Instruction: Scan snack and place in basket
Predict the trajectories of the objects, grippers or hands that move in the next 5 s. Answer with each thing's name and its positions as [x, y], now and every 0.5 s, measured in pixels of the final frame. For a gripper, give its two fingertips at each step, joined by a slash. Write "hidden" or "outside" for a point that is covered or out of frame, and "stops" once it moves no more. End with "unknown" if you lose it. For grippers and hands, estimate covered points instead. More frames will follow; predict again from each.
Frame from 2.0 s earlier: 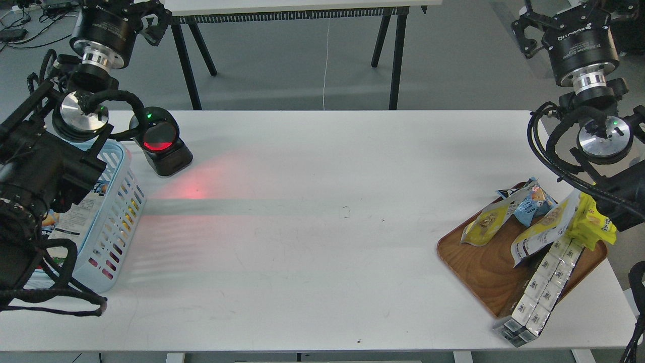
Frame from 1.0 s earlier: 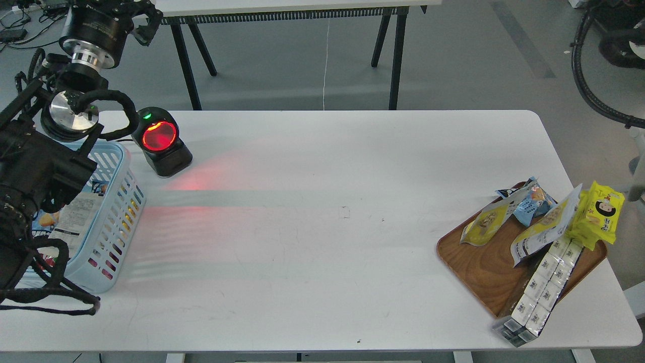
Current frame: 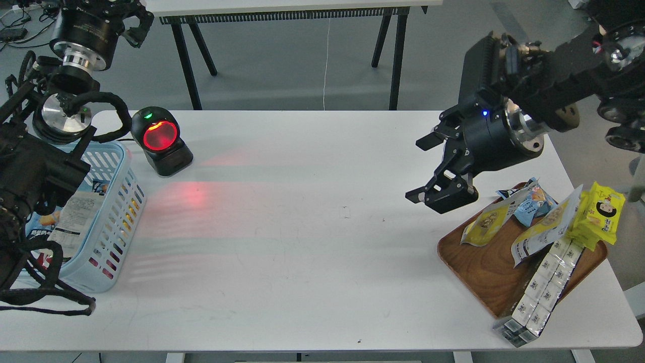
yellow and white snack pouch: [494, 216] [494, 216] [494, 216] [484, 212] [467, 196] [403, 185] [339, 175] [304, 193] [297, 206] [299, 208] [307, 217]
robot's left gripper: outside outside outside outside/[145, 0] stops
robot's right gripper: [414, 195]/[423, 147] [494, 223]/[498, 179] [505, 213]/[509, 191] [496, 203]/[496, 203] [475, 183]/[475, 183] [412, 148]/[412, 148] [339, 152]/[339, 152] [304, 176]/[304, 176] [298, 195]/[298, 195] [297, 198]/[297, 197] [295, 201]/[296, 192]

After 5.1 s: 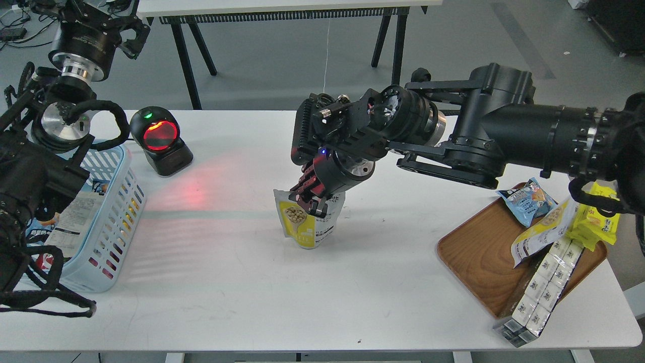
yellow and white snack pouch: [308, 219] [308, 219] [308, 219] [308, 219] [308, 219] [308, 219] [310, 219] [313, 219] [291, 211] [247, 182] [203, 153]
robot's left gripper: outside/[141, 3] outside outside outside [394, 111]/[363, 75] [355, 212]/[343, 167] [317, 220]/[310, 196] [311, 208]/[311, 208] [294, 189]/[294, 189] [213, 151]/[213, 151] [195, 142]/[195, 142]
robot's right gripper: [294, 204]/[296, 185] [307, 131]/[328, 92] [388, 31]/[415, 31] outside outside/[559, 6] [611, 6]/[551, 38] [612, 10]/[551, 41] [614, 13]/[553, 43] [624, 8]/[561, 39] [627, 4]/[563, 35] outside/[568, 32]

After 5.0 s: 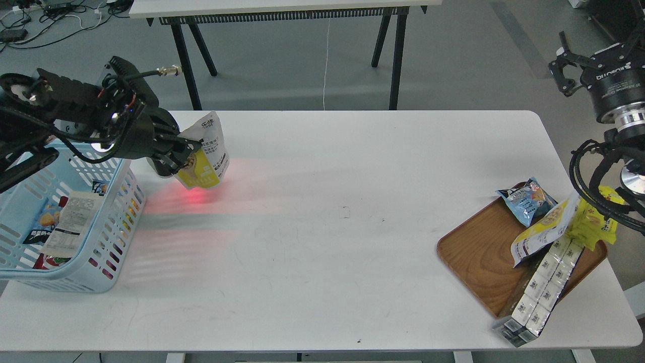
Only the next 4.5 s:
yellow and white snack pouch: [202, 152] [205, 146] [209, 137] [151, 131] [90, 155] [61, 173] [69, 180] [77, 186] stops
robot's left gripper: [195, 142]/[195, 142] [205, 147]/[205, 147] [201, 128]/[201, 128] [71, 75]/[71, 75] [13, 138]/[13, 138] [46, 158]/[41, 155] [73, 57]/[33, 51] outside outside outside/[146, 21]
robot's right gripper: outside/[568, 32] outside/[568, 31] outside/[573, 30] outside/[569, 32] [636, 2]/[571, 33] outside/[577, 30] outside/[579, 29] outside outside outside/[557, 9]

